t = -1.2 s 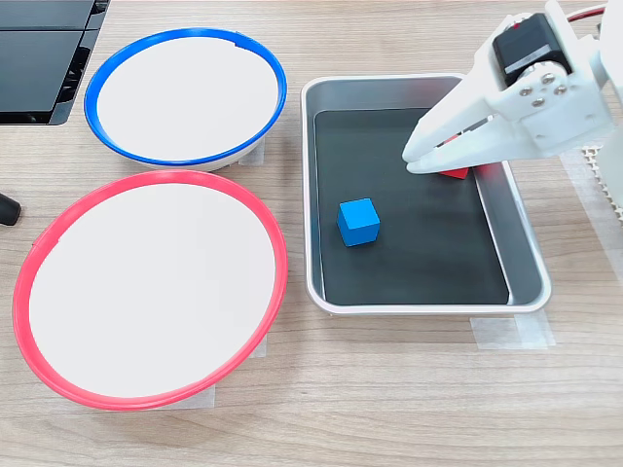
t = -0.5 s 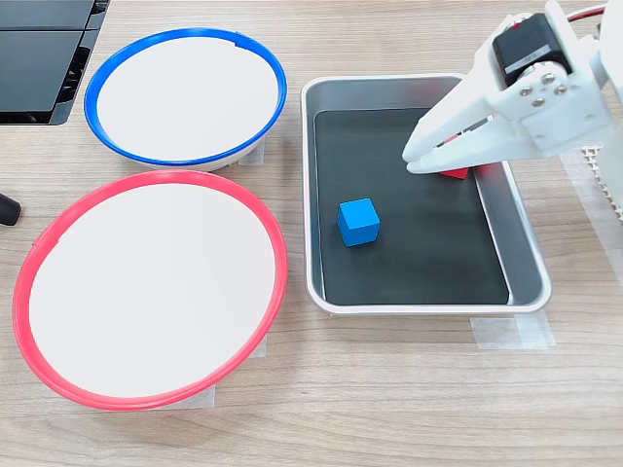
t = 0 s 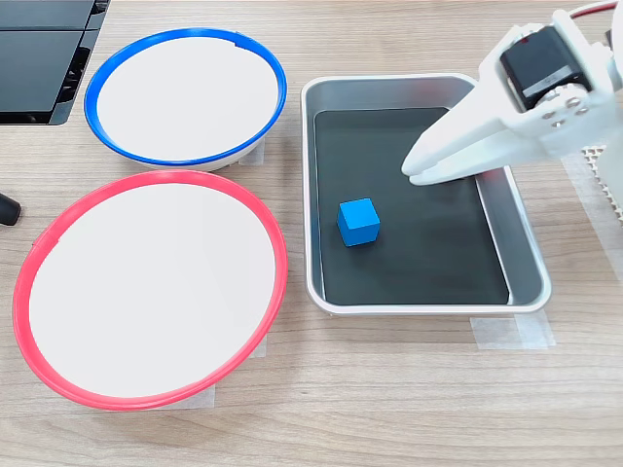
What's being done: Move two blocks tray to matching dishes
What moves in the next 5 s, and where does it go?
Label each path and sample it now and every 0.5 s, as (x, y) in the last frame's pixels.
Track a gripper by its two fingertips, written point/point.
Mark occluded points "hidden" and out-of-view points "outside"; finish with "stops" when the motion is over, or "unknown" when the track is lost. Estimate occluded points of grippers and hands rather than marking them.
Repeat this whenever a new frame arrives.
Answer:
blue cube: (358, 222) (358, 222) (358, 222) (298, 118) (232, 87) (194, 104) stops
red cube: hidden hidden hidden (457, 156) (457, 156) (457, 156) (457, 156) (454, 154) (449, 149) (443, 145) (364, 189)
gripper: (419, 174)/(415, 170) (368, 170)/(368, 190) (358, 201)/(370, 242) (334, 186)/(337, 199) (202, 76)/(198, 88) (250, 45)/(249, 49) (509, 85)/(504, 102) (456, 121)/(441, 146) (470, 136)/(457, 161) (464, 149)/(459, 159) (217, 148)/(204, 154)

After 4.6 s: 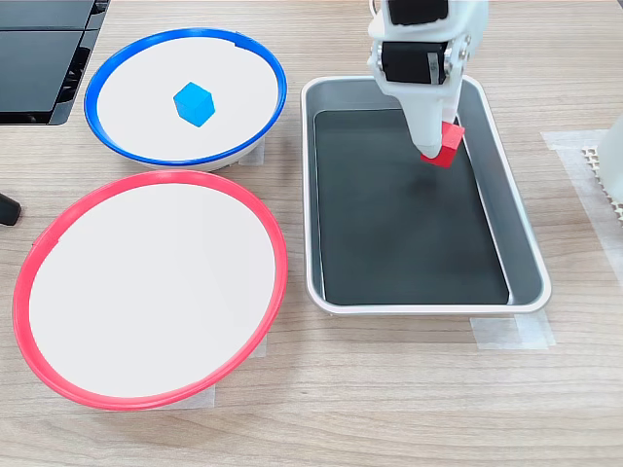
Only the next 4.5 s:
red cube: (442, 144) (344, 200) (247, 257) (149, 313) stops
metal tray: (422, 195) (422, 195) (422, 195) (422, 195) (422, 195) (422, 195) (433, 198) (444, 201) stops
gripper: (452, 140)/(446, 151) (172, 175)/(158, 181) (140, 276)/(101, 303) (223, 23)/(223, 23) (391, 143)/(391, 143) (418, 163)/(417, 162) (479, 212)/(478, 213) (473, 212)/(472, 213) (415, 146)/(414, 145) (416, 141)/(415, 140)

